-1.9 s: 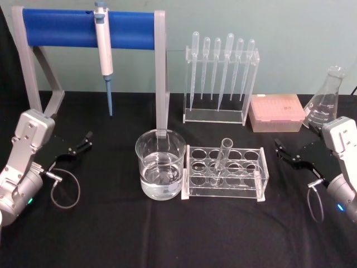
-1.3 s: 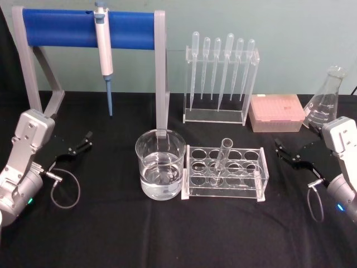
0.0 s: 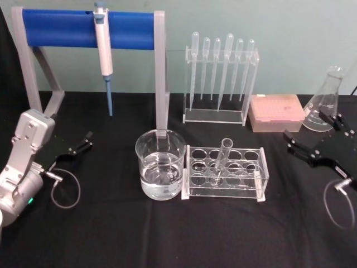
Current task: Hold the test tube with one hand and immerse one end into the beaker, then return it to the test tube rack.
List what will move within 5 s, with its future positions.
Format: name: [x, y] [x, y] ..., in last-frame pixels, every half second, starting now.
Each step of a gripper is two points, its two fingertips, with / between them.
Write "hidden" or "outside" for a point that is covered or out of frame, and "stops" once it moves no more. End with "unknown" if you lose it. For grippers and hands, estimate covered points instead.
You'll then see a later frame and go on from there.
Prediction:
clear glass test tube: [221, 162] [221, 162] [221, 162] [221, 162] [221, 162] [221, 162] [220, 162] [224, 154] [230, 122] [235, 104] [234, 105]
robot's right gripper: [286, 136]/[320, 116] [258, 178]/[285, 150] [224, 176]/[251, 148] [206, 167]/[234, 140] [208, 165]/[233, 142] [214, 159]/[227, 147] [218, 157]/[225, 150] [224, 145]/[230, 138] [230, 110]/[237, 103] [235, 92]/[241, 85] [234, 93]/[241, 86]

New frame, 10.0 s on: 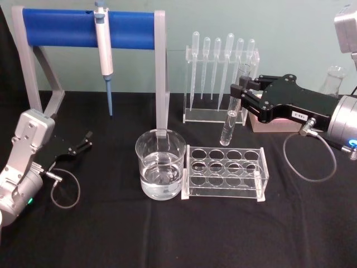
clear glass test tube: [234, 104] [223, 100] [211, 96] [200, 92] [175, 107] [164, 122] [163, 136] [163, 146] [164, 149] stops
robot's right gripper: [235, 92]/[241, 85] [235, 92]/[241, 85] [235, 92]/[241, 85] [200, 79]/[206, 72] [164, 93]/[169, 86] [160, 112]/[165, 104] [159, 129]/[164, 122] [160, 137]/[165, 130] [160, 141]/[165, 134] stops

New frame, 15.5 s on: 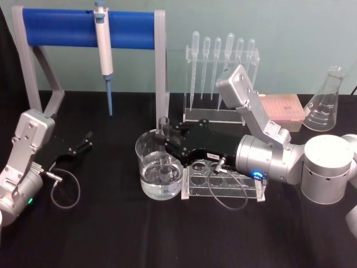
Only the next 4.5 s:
clear glass test tube: [164, 150] [164, 150] [165, 140] [173, 115] [201, 104] [229, 119] [229, 131] [224, 138] [222, 145] [220, 153]
robot's right gripper: [160, 140]/[165, 133] [160, 140]/[165, 133] [161, 136]/[166, 129] [165, 103]/[170, 95] [201, 87]/[207, 79] [231, 112]/[237, 105] [228, 120]/[234, 114] [222, 127]/[228, 121] [217, 137]/[222, 131] [218, 144]/[223, 137]

